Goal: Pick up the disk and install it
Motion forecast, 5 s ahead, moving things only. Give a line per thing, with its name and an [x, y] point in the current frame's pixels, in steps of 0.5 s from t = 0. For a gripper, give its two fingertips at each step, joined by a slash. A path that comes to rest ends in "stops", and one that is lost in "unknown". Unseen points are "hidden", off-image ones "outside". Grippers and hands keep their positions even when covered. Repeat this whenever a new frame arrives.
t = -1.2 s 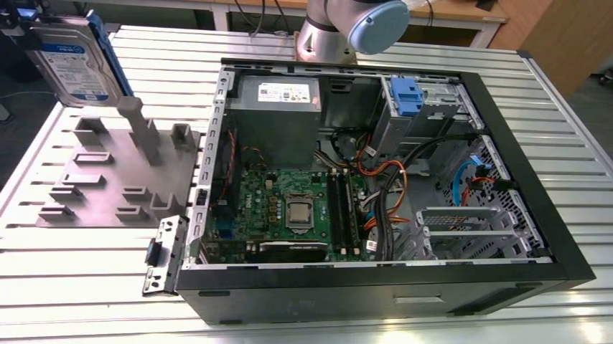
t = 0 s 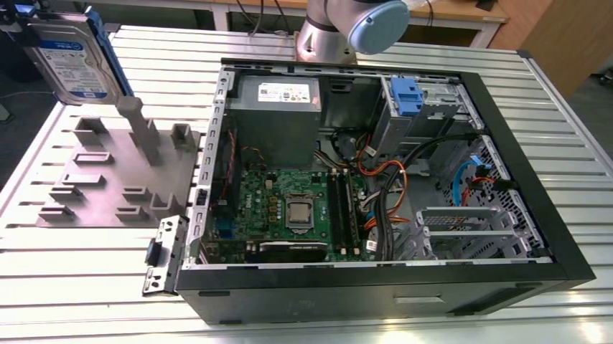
gripper: [44, 37]/[34, 48] [44, 36]/[34, 48] [43, 35]/[33, 47] [42, 34]/[32, 45] [41, 32]/[32, 44] [40, 31]/[31, 42] [40, 30]/[30, 41] [39, 29]/[29, 40] stops

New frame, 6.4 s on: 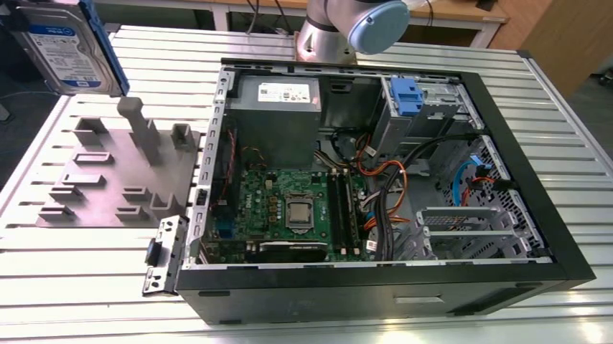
hard disk in blue caddy: [70, 47] [70, 46] [69, 45] [68, 44] [67, 43] [67, 43] [67, 43] [66, 41] [65, 38] [63, 34] [61, 31]
gripper: [35, 22]/[24, 33] [34, 21]/[24, 32] [33, 19]/[23, 31] [32, 18]/[21, 29] [31, 17]/[21, 28] [31, 17]/[21, 28] [31, 17]/[21, 28] [30, 15]/[20, 27] [28, 11]/[17, 23] [25, 7]/[14, 18] [22, 2]/[11, 13]

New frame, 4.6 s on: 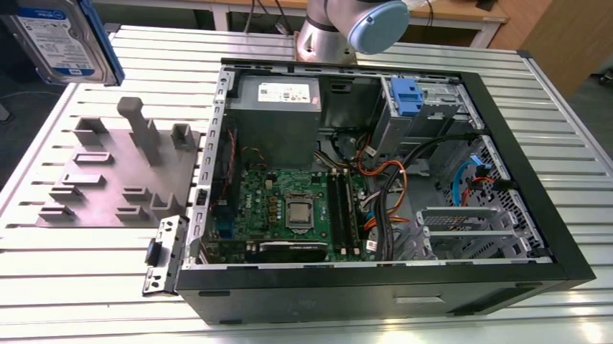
hard disk in blue caddy: [62, 33] [60, 30] [59, 27] [57, 24] [56, 21] [56, 20] [55, 19] [54, 17] [53, 15] stops
gripper: [24, 5]/[13, 17] [22, 1]/[11, 13] outside/[8, 10] outside/[6, 6] outside/[4, 3] outside/[4, 3] outside/[3, 2] outside outside outside outside

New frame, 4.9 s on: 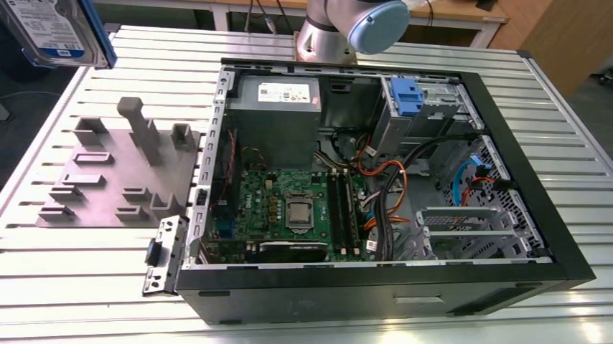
hard disk in blue caddy: [52, 11] [50, 9] [49, 7] [47, 4] [45, 2] [43, 0] stops

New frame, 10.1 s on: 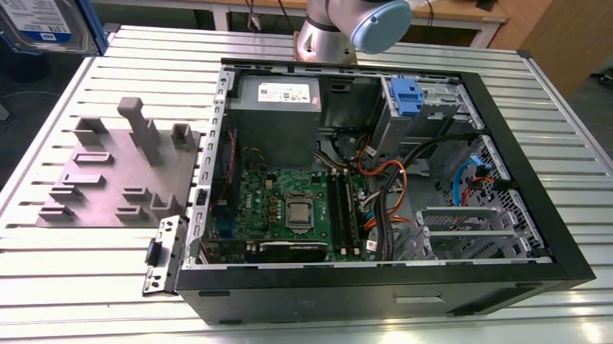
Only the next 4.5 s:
hard disk in blue caddy: [37, 0] [41, 0] [44, 0] [48, 0] [51, 0] [55, 0] [58, 0] [61, 0] stops

